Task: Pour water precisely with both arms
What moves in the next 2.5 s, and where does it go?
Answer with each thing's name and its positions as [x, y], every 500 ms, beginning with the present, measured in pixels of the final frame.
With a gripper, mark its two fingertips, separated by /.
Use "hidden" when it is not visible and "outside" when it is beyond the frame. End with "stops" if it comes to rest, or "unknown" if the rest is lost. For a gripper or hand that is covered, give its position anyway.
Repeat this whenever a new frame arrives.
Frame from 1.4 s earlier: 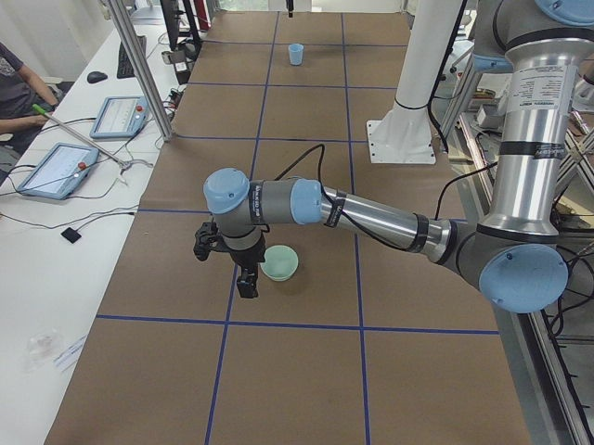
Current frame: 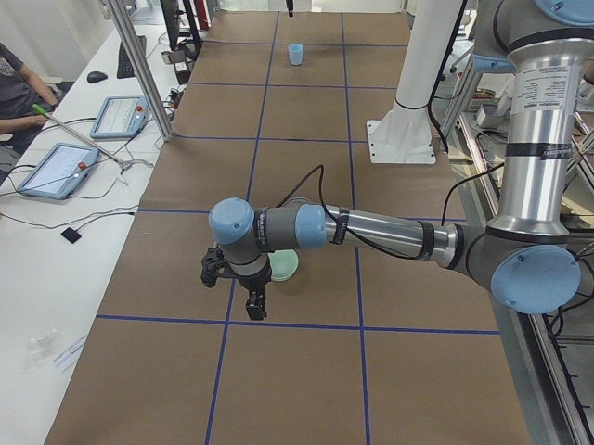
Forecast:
robot's left gripper: [263, 316]/[268, 283] [270, 320]/[274, 287] [271, 318]/[275, 285] [276, 318]/[280, 285] [275, 315]/[279, 282] [275, 312]/[279, 279]

